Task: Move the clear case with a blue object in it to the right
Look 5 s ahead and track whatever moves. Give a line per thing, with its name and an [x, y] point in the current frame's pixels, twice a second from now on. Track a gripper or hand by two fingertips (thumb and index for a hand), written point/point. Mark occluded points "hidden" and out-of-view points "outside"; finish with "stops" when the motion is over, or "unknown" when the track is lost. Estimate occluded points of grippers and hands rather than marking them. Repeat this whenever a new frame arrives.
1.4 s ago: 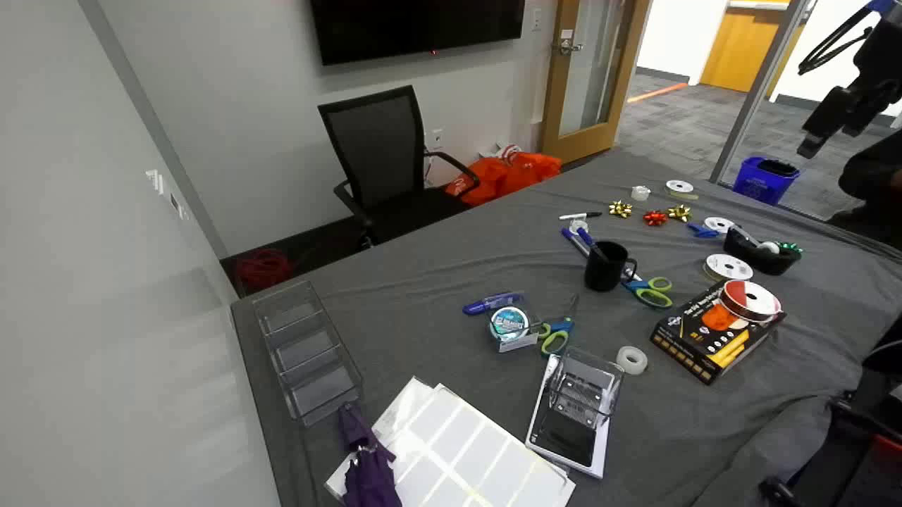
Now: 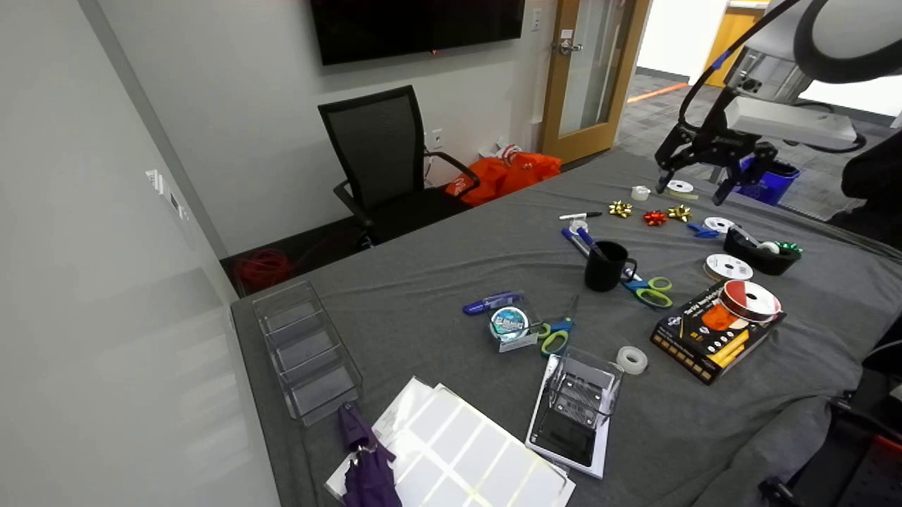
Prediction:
clear case with blue tape roll: [512, 324] [512, 324] [512, 324] [512, 324] [512, 324] [512, 324] [512, 324] [512, 324] [514, 324] [511, 322] [492, 299]
robot gripper: [660, 192]/[716, 203] [620, 211]/[676, 219] [581, 230]/[636, 235] [549, 257]/[596, 256] [540, 280]/[576, 273] [537, 284]/[572, 276] [532, 302]/[564, 292] [526, 320]/[555, 310] [531, 320]/[537, 317] [529, 316]/[535, 315] [512, 297]/[517, 296]
human hand: outside outside [840, 186]/[823, 204] [845, 211]/[830, 221] [865, 207]/[850, 220] [849, 178]/[835, 193] [842, 184]/[827, 199] [835, 192]/[819, 206] [833, 193]/[819, 207] [833, 175]/[819, 189] [816, 163]/[802, 176]

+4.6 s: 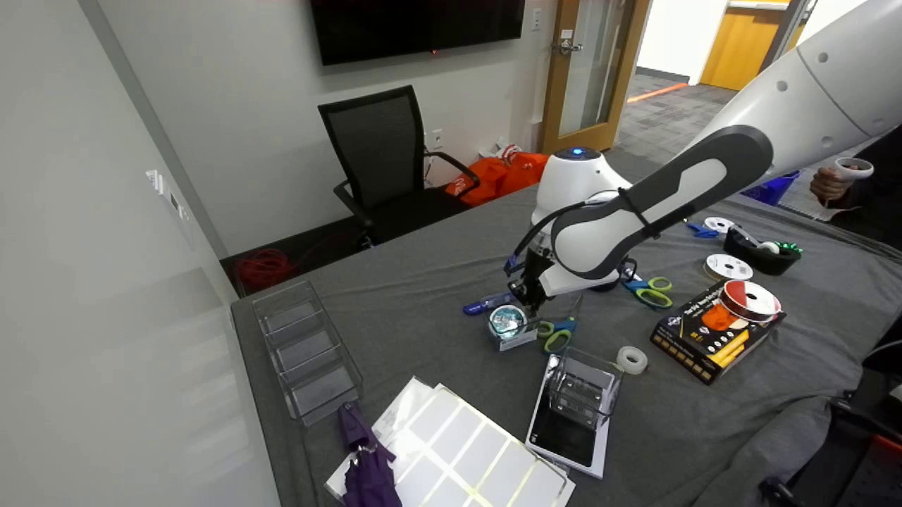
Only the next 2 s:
clear case with blue tape roll: [510, 321] [489, 293] [490, 249] [509, 253] [527, 256]
robot gripper: [528, 315]/[534, 314] [509, 292]/[514, 290] [509, 254]/[514, 252] [527, 255]/[532, 253] [544, 256]/[550, 255]
human hand: [833, 172]/[819, 186] [813, 162]/[799, 175] [806, 166]/[792, 175] [811, 171]/[797, 179] [817, 177]/[801, 184]

